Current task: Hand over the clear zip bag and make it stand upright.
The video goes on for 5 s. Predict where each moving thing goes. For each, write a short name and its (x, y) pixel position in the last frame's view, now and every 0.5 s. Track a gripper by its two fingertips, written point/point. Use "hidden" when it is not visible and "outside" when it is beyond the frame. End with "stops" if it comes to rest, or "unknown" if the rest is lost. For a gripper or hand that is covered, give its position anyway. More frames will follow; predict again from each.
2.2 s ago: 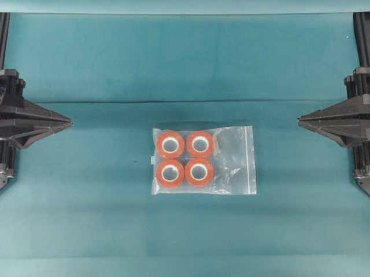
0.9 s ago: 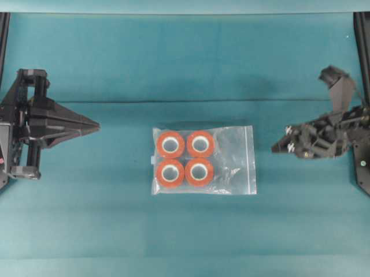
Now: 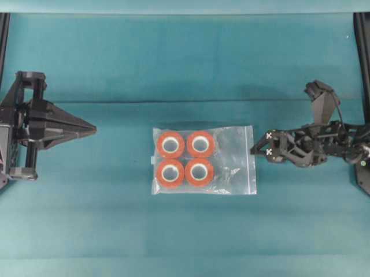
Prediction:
clear zip bag with orange tape rolls: (204, 160) (204, 160) (204, 160) (204, 160) (201, 160) (195, 159) (191, 154) (189, 150) (194, 145) (196, 138) (198, 142)
robot's left gripper: (96, 129)/(96, 129) (96, 129)/(96, 129) (96, 129)/(96, 129) (96, 129)/(96, 129) (96, 131)/(96, 131) (96, 135)/(96, 135) (96, 133)/(96, 133) (98, 116)/(96, 138) (98, 108)/(95, 148) stops
robot's right gripper: (248, 150)/(270, 154) (239, 150)/(260, 156) (228, 154)/(250, 160) (226, 158)/(244, 162) (235, 158)/(237, 158) (221, 155)/(222, 155) (202, 144)/(204, 144) (197, 135)/(199, 133) (199, 134)/(200, 132) (191, 127)/(191, 124) (198, 126)/(198, 123)

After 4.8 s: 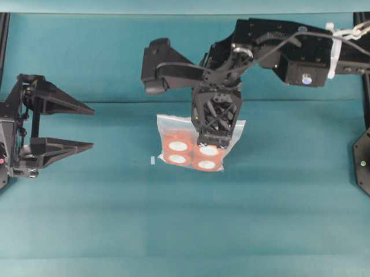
clear zip bag with orange tape rolls: (199, 142) (197, 142) (193, 141) (189, 141) (188, 144) stops
robot's left gripper: (97, 108)/(94, 148) (97, 106)/(95, 146) (97, 104)/(95, 144) (97, 103)/(95, 143) (102, 113)/(102, 151) (130, 123)/(133, 161) (158, 131)/(162, 166) (180, 134)/(184, 168) (185, 137)/(189, 163) (188, 145)/(190, 155) (187, 147)/(188, 157)
robot's right gripper: (198, 127)/(198, 125) (195, 127)/(195, 125) (192, 126)/(192, 123) (189, 124)/(189, 121) (190, 136)/(189, 134) (188, 136)/(187, 133) (187, 136)/(186, 133) (188, 136)/(188, 134) (191, 137)/(190, 134) (192, 138)/(192, 135) (190, 136)/(189, 133)

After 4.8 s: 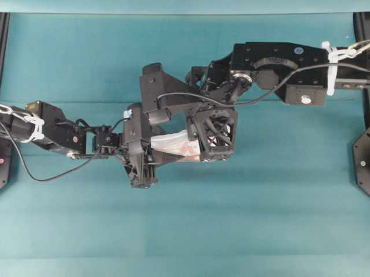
robot's right gripper: (190, 136)/(190, 134) (190, 135)/(189, 131) (188, 153)/(185, 115) (200, 148)/(198, 107) (219, 147)/(218, 105) (240, 145)/(239, 102) (243, 146)/(242, 103) stops

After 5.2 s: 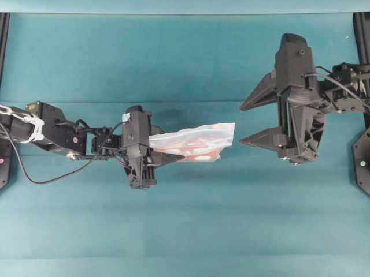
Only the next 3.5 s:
robot's right gripper: (244, 146)/(243, 104) (244, 147)/(244, 105) (247, 149)/(247, 106) (248, 149)/(247, 107) (246, 148)/(247, 106) (245, 147)/(245, 105) (246, 142)/(247, 101) (255, 137)/(257, 96)

